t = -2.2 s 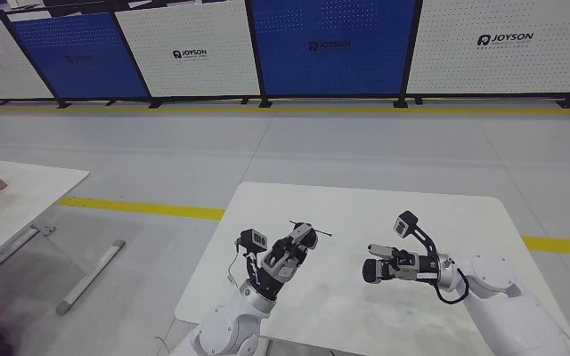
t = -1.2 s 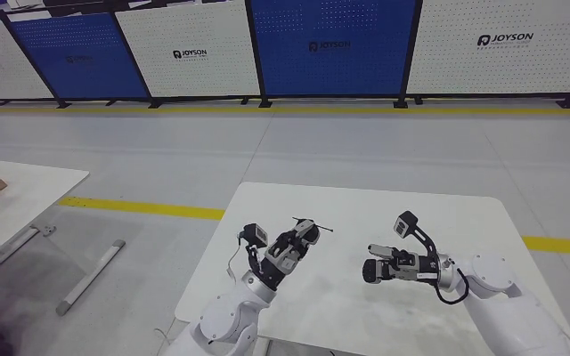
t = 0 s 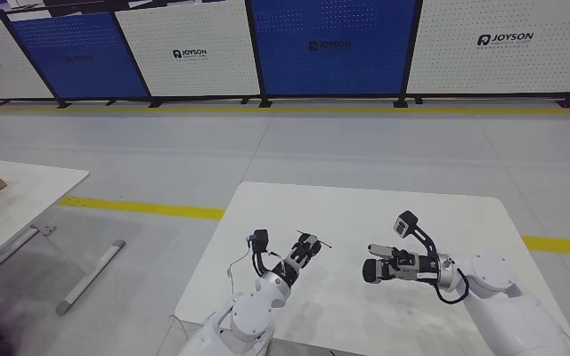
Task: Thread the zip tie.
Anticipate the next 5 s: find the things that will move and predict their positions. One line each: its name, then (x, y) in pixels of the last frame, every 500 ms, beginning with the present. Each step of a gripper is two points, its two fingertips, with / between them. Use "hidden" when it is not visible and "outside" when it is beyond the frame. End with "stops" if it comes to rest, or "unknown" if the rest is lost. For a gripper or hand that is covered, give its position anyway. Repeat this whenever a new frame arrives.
black zip tie: (314, 239) (312, 242) (310, 241) (305, 229) (292, 215) (294, 214) (304, 226) (308, 232) (312, 241) (314, 238) (317, 231)
left gripper: (314, 237)/(313, 240) (313, 240)/(311, 243) (310, 239)/(309, 242) (305, 227)/(305, 230) (291, 212)/(292, 216) (293, 211)/(294, 216) (304, 223)/(304, 227) (308, 230)/(307, 233) (312, 239)/(311, 242) (315, 235)/(313, 239) (316, 228)/(316, 232)

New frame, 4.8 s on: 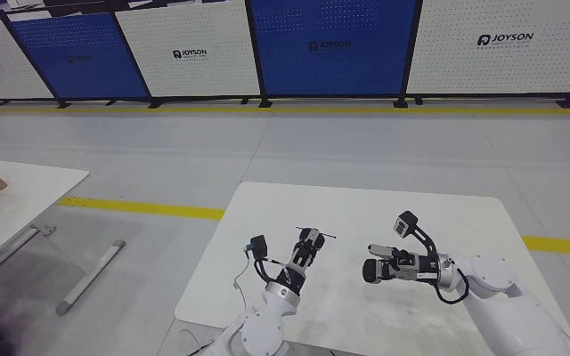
black zip tie: (316, 232) (317, 229) (318, 235) (320, 240) (321, 246) stops
left gripper: (316, 230)/(315, 233) (316, 226)/(316, 230) (318, 232)/(318, 235) (319, 238)/(319, 241) (320, 244)/(319, 247) stops
right gripper: (369, 247)/(365, 271) (369, 247)/(365, 271) (369, 247)/(365, 271) (369, 247)/(365, 271) (369, 247)/(365, 271) (373, 251)/(373, 270) (387, 255)/(404, 270) (399, 248)/(426, 255) (408, 258)/(434, 260) (409, 252)/(434, 254) (408, 249)/(433, 251)

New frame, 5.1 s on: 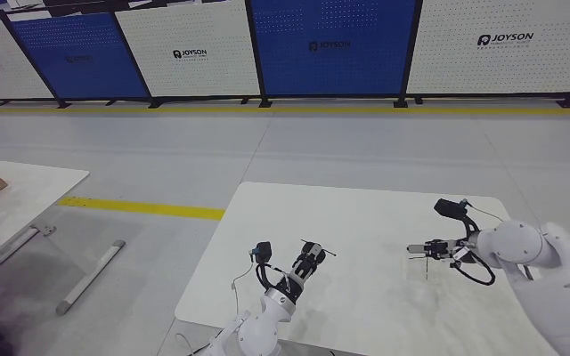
right gripper: (408, 249)/(433, 251) (406, 247)/(430, 247) (408, 249)/(431, 248) (412, 254)/(435, 254) (415, 259)/(438, 260) (418, 263)/(439, 265) (419, 264)/(438, 266) (421, 264)/(438, 266) (422, 265)/(434, 267) (425, 266)/(430, 267) (425, 263)/(428, 264)

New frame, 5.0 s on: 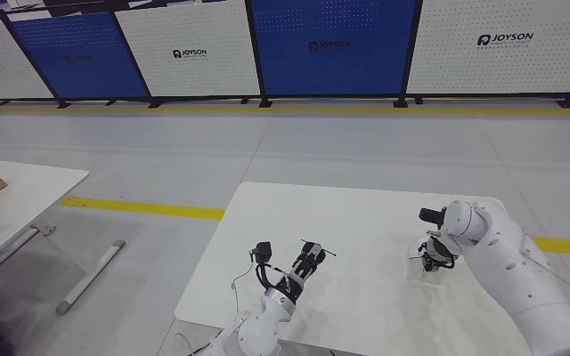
black zip tie: (319, 247) (319, 247) (319, 247) (319, 247) (319, 247) (319, 247) (319, 247) (334, 254) (338, 255) (340, 254) (344, 256)
black zip tie: (427, 260) (433, 255) (437, 252) (435, 252) (423, 254) (408, 258) (403, 259) (403, 259) (397, 257) (393, 254) (383, 254)
left gripper: (318, 246)/(317, 248) (318, 246)/(317, 248) (318, 246)/(317, 248) (318, 246)/(317, 248) (318, 246)/(317, 248) (318, 246)/(317, 248) (318, 246)/(317, 248) (334, 252)/(333, 255) (339, 253)/(338, 256) (340, 252)/(339, 256) (344, 254)/(342, 257)
right gripper: (425, 263)/(428, 264) (431, 259)/(433, 260) (436, 255)/(437, 256) (433, 255)/(435, 256) (419, 256)/(421, 258) (404, 261)/(406, 263) (399, 260)/(401, 263) (399, 260)/(401, 263) (394, 258)/(395, 261) (389, 255)/(391, 258) (378, 255)/(380, 258)

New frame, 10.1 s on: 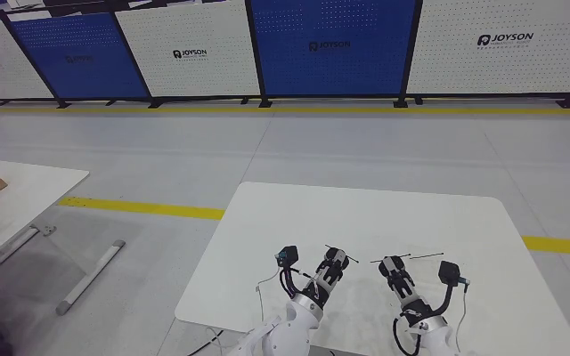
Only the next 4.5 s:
black zip tie: (391, 258) (388, 259) (385, 259) (382, 258) stops
right gripper: (387, 258)/(388, 261) (385, 259)/(386, 261) (381, 259)/(383, 261) (378, 258)/(380, 261) stops

